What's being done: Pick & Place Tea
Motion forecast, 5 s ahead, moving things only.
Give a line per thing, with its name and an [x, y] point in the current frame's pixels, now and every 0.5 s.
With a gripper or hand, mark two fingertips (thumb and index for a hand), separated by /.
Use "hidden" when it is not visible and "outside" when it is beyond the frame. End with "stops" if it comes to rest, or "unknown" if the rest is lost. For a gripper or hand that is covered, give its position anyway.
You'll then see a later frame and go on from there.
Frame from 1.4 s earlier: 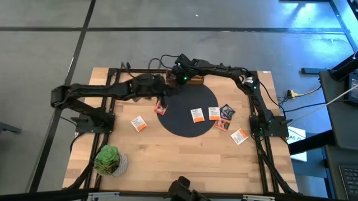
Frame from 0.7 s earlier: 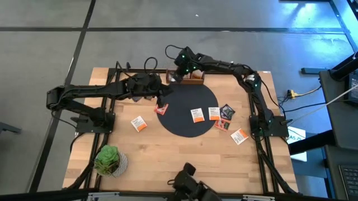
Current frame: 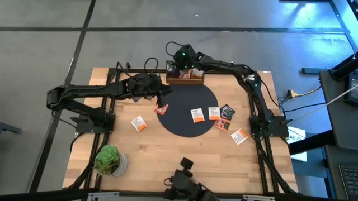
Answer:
dark tea packet: [171, 66] [171, 66] [172, 66] [172, 68] [173, 71] stops
robot's left gripper: [171, 87]/[172, 90] [171, 87]/[172, 90] [171, 87]/[172, 90] [171, 87]/[172, 90] [171, 87]/[172, 90] [171, 87]/[172, 90] [171, 87]/[172, 90] [171, 87]/[172, 90] [172, 90]/[173, 93] [183, 100]/[184, 103] [195, 109]/[196, 112]
robot's right gripper: [174, 63]/[174, 63] [174, 63]/[174, 63] [176, 62]/[176, 62] [175, 67]/[175, 67] [180, 68]/[181, 67] [178, 70]/[179, 69] [176, 72]/[177, 69] [175, 71]/[178, 66] [186, 89]/[186, 85] [199, 95]/[201, 91] [204, 108]/[204, 102]

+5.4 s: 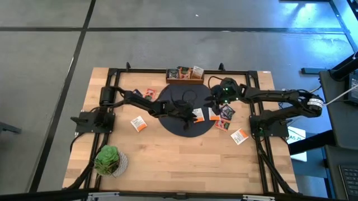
white and orange tea packet: [197, 115] [198, 115] [198, 115] [198, 115] [198, 115] [197, 113] [197, 93] [196, 73] stops
robot's left gripper: [197, 117]/[198, 120] [196, 120]/[196, 123] [195, 122]/[196, 124] [195, 122]/[196, 124] [195, 122]/[196, 124] [194, 120]/[195, 122] [190, 99]/[191, 102] [186, 93]/[187, 96] [185, 92]/[186, 95] [185, 93]/[186, 96] [198, 101]/[199, 104]
robot's right gripper: [203, 106]/[205, 100] [200, 109]/[202, 105] [199, 112]/[202, 109] [197, 109]/[199, 108] [198, 110]/[199, 109] [198, 107]/[198, 107] [199, 68]/[199, 68] [199, 66]/[199, 66] [200, 67]/[200, 66] [198, 68]/[201, 66] [209, 93]/[211, 90]

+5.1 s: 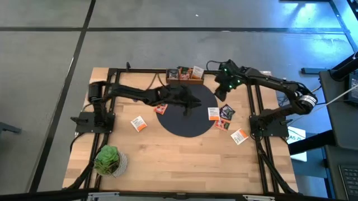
white and orange tea packet: [214, 113] [214, 113] [214, 113] [214, 113] [214, 113] [214, 113] [214, 113] [211, 104] [200, 78] [196, 73] [196, 74]
robot's left gripper: [201, 102]/[202, 105] [212, 113]/[213, 116] [212, 120]/[212, 123] [211, 121]/[211, 123] [214, 120]/[214, 123] [210, 118]/[211, 120] [210, 118]/[210, 121] [211, 115]/[211, 118] [199, 88]/[200, 91] [189, 89]/[190, 91] [189, 91]/[190, 93]
robot's right gripper: [214, 95]/[216, 92] [218, 106]/[221, 103] [214, 107]/[216, 105] [215, 106]/[219, 102] [215, 106]/[218, 103] [215, 110]/[218, 107] [214, 110]/[216, 109] [213, 104]/[213, 104] [203, 69]/[203, 69] [197, 70]/[197, 70] [199, 71]/[199, 71]

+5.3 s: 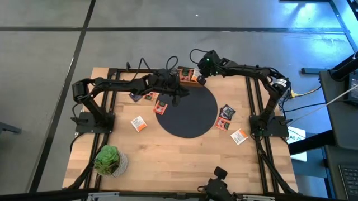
hand on the right: outside [223, 197]/[222, 190] [224, 197]/[223, 190] [225, 196]/[223, 189] [232, 197]/[232, 190] outside outside outside outside outside outside
robot's left gripper: [189, 91]/[189, 94] [189, 94]/[189, 97] [189, 96]/[190, 99] [187, 98]/[187, 101] [181, 100]/[183, 102] [165, 103]/[167, 105] [162, 105]/[163, 108] [158, 104]/[160, 107] [157, 108]/[159, 110] [159, 112]/[161, 114] [160, 116]/[161, 119]
robot's right gripper: [200, 72]/[200, 72] [197, 72]/[197, 72] [197, 70]/[197, 70] [197, 73]/[197, 72] [206, 66]/[209, 62] [202, 73]/[204, 68] [191, 75]/[194, 72] [177, 88]/[179, 85] [167, 96]/[169, 94] [166, 103]/[169, 100] [167, 110]/[170, 107]

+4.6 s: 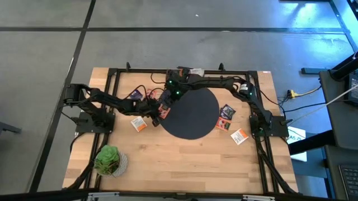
red tea packet: [163, 111] [163, 114] [163, 116] [162, 119] [162, 118] [163, 113] [173, 75] [182, 74] [183, 76] stops
robot's left gripper: [159, 112]/[161, 114] [160, 117]/[161, 120] [160, 117]/[160, 120] [160, 117]/[160, 120] [159, 117]/[160, 120] [161, 114]/[162, 117] [162, 102]/[163, 105] [161, 100]/[162, 103] stops
robot's right gripper: [166, 104]/[169, 102] [166, 112]/[170, 109] [167, 119]/[171, 116] [167, 121]/[169, 119] [168, 119]/[168, 119] [169, 113]/[169, 113] [182, 76]/[182, 76] [189, 70]/[189, 70] [191, 77]/[191, 77] [188, 78]/[188, 78] [187, 79]/[187, 78]

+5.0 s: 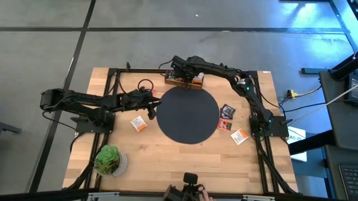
white and orange tea packet: [139, 124] [139, 124] [140, 124] [141, 124] [145, 128] [153, 138] [158, 143] [158, 142] [158, 139] [171, 110] [186, 75]
robot's left gripper: [160, 100]/[162, 102] [159, 99]/[160, 102] [147, 117]/[148, 120] [138, 121]/[140, 123] [145, 127]/[147, 129] [155, 140]/[155, 143] [156, 139]/[157, 142] [156, 138]/[157, 141] [158, 137]/[159, 140] [157, 108]/[158, 111] [155, 102]/[156, 104]
robot's right gripper: [187, 79]/[187, 78] [187, 78]/[189, 73] [159, 98]/[160, 93] [151, 113]/[152, 107] [161, 117]/[162, 113] [163, 135]/[164, 130] [162, 141]/[164, 137] [162, 137]/[162, 136] [160, 134]/[160, 134] [167, 94]/[167, 93] [190, 75]/[190, 75]

